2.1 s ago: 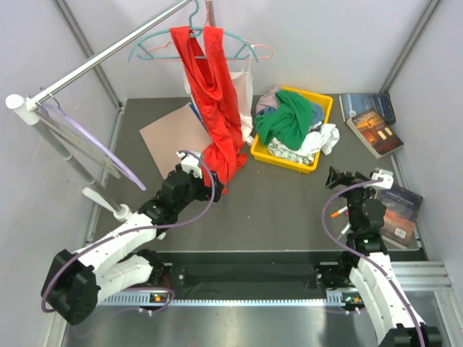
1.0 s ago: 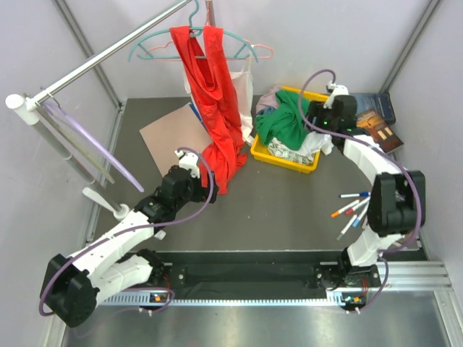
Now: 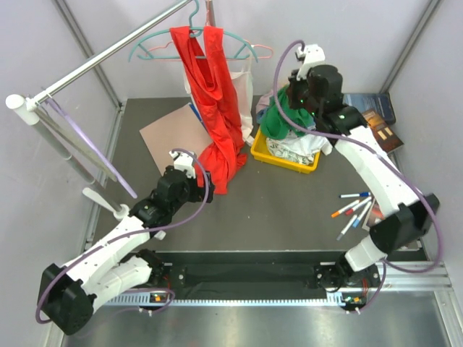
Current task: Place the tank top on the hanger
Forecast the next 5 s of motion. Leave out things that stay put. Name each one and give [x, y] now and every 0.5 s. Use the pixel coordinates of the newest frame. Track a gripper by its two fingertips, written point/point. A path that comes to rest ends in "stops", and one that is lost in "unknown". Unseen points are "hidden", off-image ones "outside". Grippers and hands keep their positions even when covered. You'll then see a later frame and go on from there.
green tank top: [284, 116] [259, 141] [249, 176] [252, 181] [252, 182] [256, 179] [269, 175] [281, 186] [277, 199] stops
robot's left gripper: [190, 182]/[213, 186] [190, 182]/[213, 186] [190, 186]/[214, 190] [212, 192]/[233, 198] [219, 197]/[236, 202] [231, 191]/[231, 191] [219, 166]/[219, 166] [218, 206]/[218, 206] [209, 210]/[226, 214] [199, 210]/[220, 214] [197, 210]/[218, 214]
robot's right gripper: [287, 90]/[287, 90] [260, 84]/[260, 84] [273, 188]/[295, 183] [261, 203]/[279, 200] [258, 203]/[276, 200] [270, 198]/[270, 198] [314, 143]/[314, 143] [291, 160]/[315, 156] [270, 166]/[292, 157] [202, 177]/[221, 156] [128, 208]/[145, 180]

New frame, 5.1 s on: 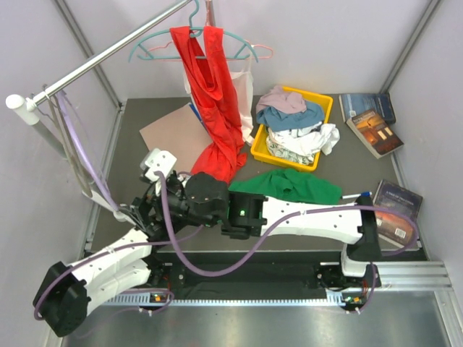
lavender hanger: [82, 148] [81, 146] [81, 144] [81, 141] [82, 136] [94, 128] [118, 116] [162, 121] [226, 146] [274, 165] [276, 164]
robot's left gripper: [196, 210]/[218, 213] [195, 209]/[217, 213] [195, 209]/[216, 212] [194, 209]/[216, 212] [194, 209]/[216, 212] [194, 209]/[216, 212] [194, 209]/[216, 212] [194, 209]/[215, 212] [199, 209]/[220, 214] [215, 205]/[229, 212] [225, 209]/[225, 209]
robot's right gripper: [119, 208]/[138, 180] [99, 203]/[121, 176] [108, 196]/[132, 174] [111, 193]/[129, 174] [117, 177]/[118, 176] [125, 166]/[126, 165] [147, 147]/[149, 146] [194, 160]/[196, 159] [277, 172]/[279, 171] [290, 198]/[291, 197] [291, 199]/[292, 198]

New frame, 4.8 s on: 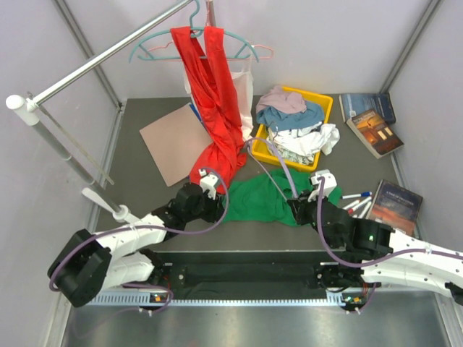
green tank top: [278, 198] [278, 198] [278, 195] [275, 191] [271, 188] [268, 186] [267, 185] [266, 184] [268, 185] [270, 187] [271, 188]
lavender hanger: [274, 166] [279, 161] [288, 151] [273, 176] [266, 188] [260, 182] [259, 174] [254, 172] [258, 168] [256, 168] [255, 166]
robot's left gripper: [221, 208]/[226, 211] [232, 192]/[232, 192] [228, 164]/[228, 164] [219, 154]/[219, 154] [217, 151]/[217, 151] [218, 147]/[218, 147] [217, 143]/[217, 143] [224, 138]/[224, 138] [211, 137]/[226, 133] [222, 139]/[240, 142] [238, 136]/[255, 144]
robot's right gripper: [290, 198]/[292, 198] [296, 196]/[298, 196] [316, 189]/[318, 189] [306, 207]/[307, 206] [300, 214]/[301, 213] [288, 212]/[289, 211] [292, 207]/[293, 206] [283, 206]/[284, 205] [290, 204]/[291, 203] [287, 204]/[288, 204] [285, 202]/[286, 202]

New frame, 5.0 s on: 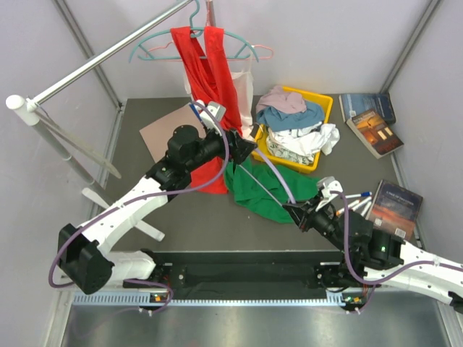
green tank top: [271, 188] [271, 188] [271, 189] [273, 190] [275, 190] [275, 190] [275, 190] [273, 192] [266, 197] [259, 201] [256, 202]
lavender hanger: [255, 166] [253, 166] [253, 167] [254, 169] [255, 172] [255, 173] [255, 173] [250, 170] [241, 166] [235, 171] [236, 172]
robot's left gripper: [239, 135]/[256, 143] [249, 138]/[261, 145] [261, 144]/[261, 144] [259, 151]/[259, 151] [259, 146]/[259, 146] [256, 147]/[256, 147] [257, 148]/[257, 148] [251, 146]/[251, 146] [247, 142]/[247, 142] [245, 143]/[245, 143] [249, 147]/[249, 147]
robot's right gripper: [284, 202]/[286, 202] [283, 203]/[284, 202] [283, 203]/[284, 202] [287, 192]/[304, 184] [226, 225]/[241, 211] [225, 215]/[235, 209] [229, 202]/[240, 198] [232, 196]/[232, 196] [256, 196]/[257, 196] [274, 214]/[275, 213] [276, 206]/[277, 205]

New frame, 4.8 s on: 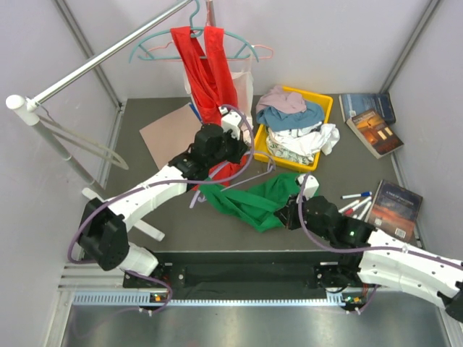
green tank top: [256, 202] [256, 201] [256, 202] [258, 202] [259, 202] [259, 202] [260, 201] [262, 201] [265, 200] [268, 199] [271, 198]
lavender hanger: [233, 174] [244, 168] [242, 181] [241, 180] [240, 179] [239, 178] [237, 178] [238, 176] [246, 172] [251, 172] [257, 170]
robot's left gripper: [247, 146]/[247, 146] [254, 144]/[254, 144] [255, 156]/[255, 156] [253, 157]/[253, 157] [252, 155]/[252, 155] [251, 154]/[251, 154] [249, 154]/[249, 154] [250, 151]/[250, 151] [253, 151]/[253, 151] [255, 152]/[255, 152] [257, 151]/[257, 151]
robot's right gripper: [276, 211]/[276, 211] [280, 191]/[280, 191] [276, 198]/[284, 197] [254, 212]/[266, 208] [243, 204]/[258, 199] [248, 211]/[260, 206] [258, 208]/[261, 207] [276, 205]/[276, 205] [297, 186]/[297, 186] [308, 180]/[308, 180] [319, 165]/[319, 165]

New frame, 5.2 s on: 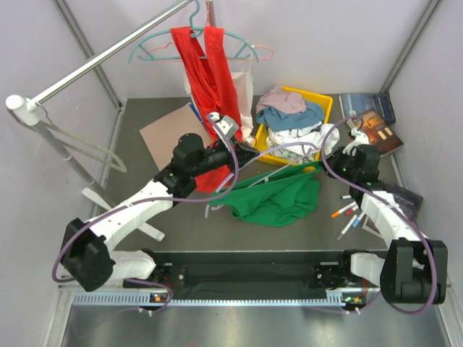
green tank top: [272, 197] [280, 196] [280, 198] [279, 202] [279, 202] [279, 202] [282, 200] [292, 195] [289, 196] [287, 192] [284, 193]
lavender hanger: [259, 169] [274, 164] [273, 176] [273, 191] [272, 193] [273, 194] [272, 195] [266, 200] [264, 199] [256, 187] [250, 181]
robot's left gripper: [258, 151]/[258, 151] [260, 154]/[260, 154] [267, 167]/[267, 167] [268, 179]/[268, 179] [268, 182]/[268, 182] [269, 183]/[269, 183] [269, 183]/[269, 183] [269, 188]/[269, 188] [267, 187]/[267, 187] [263, 168]/[263, 168] [258, 161]/[258, 161]
robot's right gripper: [322, 163]/[322, 163] [326, 156]/[326, 156] [320, 168]/[320, 168] [317, 176]/[317, 176] [327, 174]/[327, 174] [329, 167]/[329, 167] [332, 167]/[332, 167] [327, 152]/[327, 152] [289, 169]/[289, 169] [281, 156]/[281, 156] [266, 167]/[286, 157]

